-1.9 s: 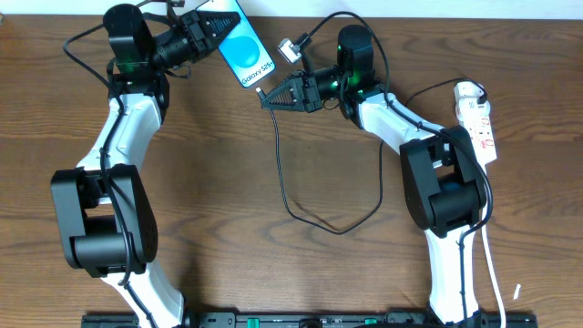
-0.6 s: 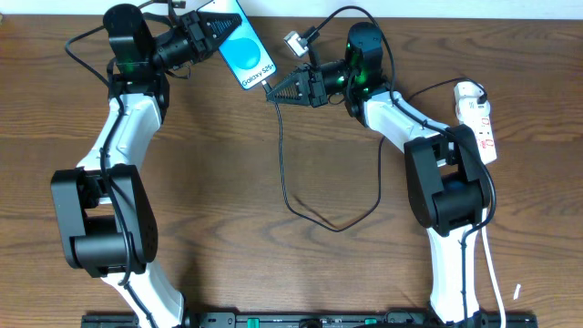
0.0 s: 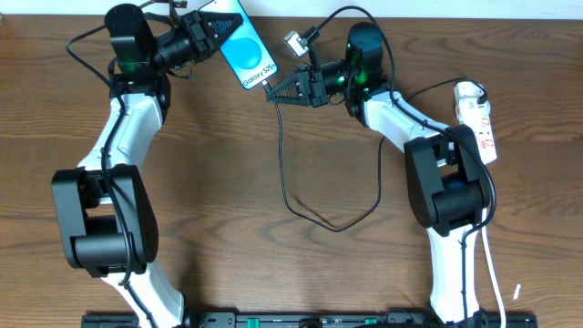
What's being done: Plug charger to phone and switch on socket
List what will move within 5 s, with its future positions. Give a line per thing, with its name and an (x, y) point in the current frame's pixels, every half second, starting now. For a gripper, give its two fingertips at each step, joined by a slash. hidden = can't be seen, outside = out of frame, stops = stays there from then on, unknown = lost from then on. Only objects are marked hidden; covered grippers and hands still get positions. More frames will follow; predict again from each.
blue Galaxy smartphone: (239, 41) (240, 41) (242, 40) (242, 40) (243, 42) (244, 44) (245, 50) stops
robot's left gripper: (243, 20)/(243, 20) (244, 20)/(244, 20) (248, 20)/(249, 19) (249, 21)/(250, 21) (252, 25)/(252, 25) (251, 26)/(251, 26) (252, 36)/(252, 36) stops
robot's right gripper: (267, 96)/(267, 96) (267, 96)/(267, 96) (267, 96)/(267, 96) (267, 96)/(267, 96) (268, 96)/(268, 96) (268, 96)/(268, 96) (274, 92)/(274, 92) (274, 92)/(274, 92) (299, 90)/(299, 90) (338, 102)/(338, 102) (350, 91)/(350, 91)

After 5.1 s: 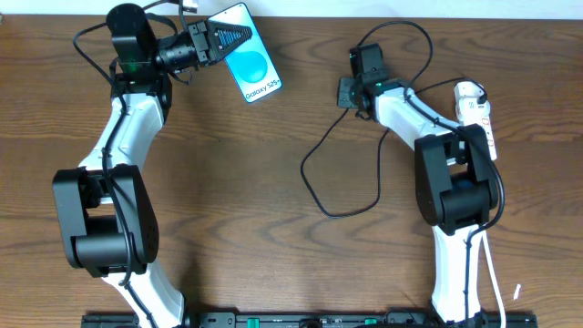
black charger cable: (357, 158) (357, 158) (358, 164) (362, 173) (361, 174) (358, 173) (355, 170) (351, 169) stops
robot's right gripper: (350, 89)/(350, 89) (350, 89)/(350, 89) (315, 107)/(315, 107) (297, 117)/(297, 117) (296, 118)/(296, 118) (282, 118)/(282, 118) (279, 110)/(279, 110) (266, 112)/(266, 112) (268, 108)/(268, 108) (270, 102)/(270, 102) (270, 102)/(270, 102)

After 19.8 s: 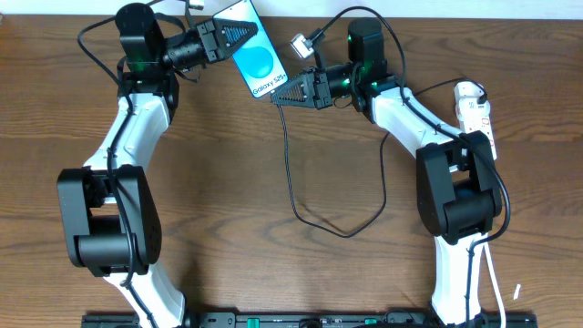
blue Galaxy smartphone: (251, 48) (251, 48) (251, 47) (242, 44) (233, 42) (224, 41) stops
black charger cable: (349, 166) (350, 166) (350, 166) (350, 166) (351, 167) (357, 168) stops
robot's left gripper: (258, 30)/(258, 30) (258, 30)/(259, 30) (256, 28)/(256, 28) (246, 25)/(246, 25) (230, 22)/(231, 22) stops
robot's right gripper: (272, 97)/(272, 97) (273, 97)/(273, 97) (273, 96)/(273, 96) (274, 93)/(274, 93) (279, 99)/(279, 99) (335, 107)/(335, 107) (354, 111)/(355, 111) (339, 114)/(360, 119) (346, 122)/(354, 125) stops

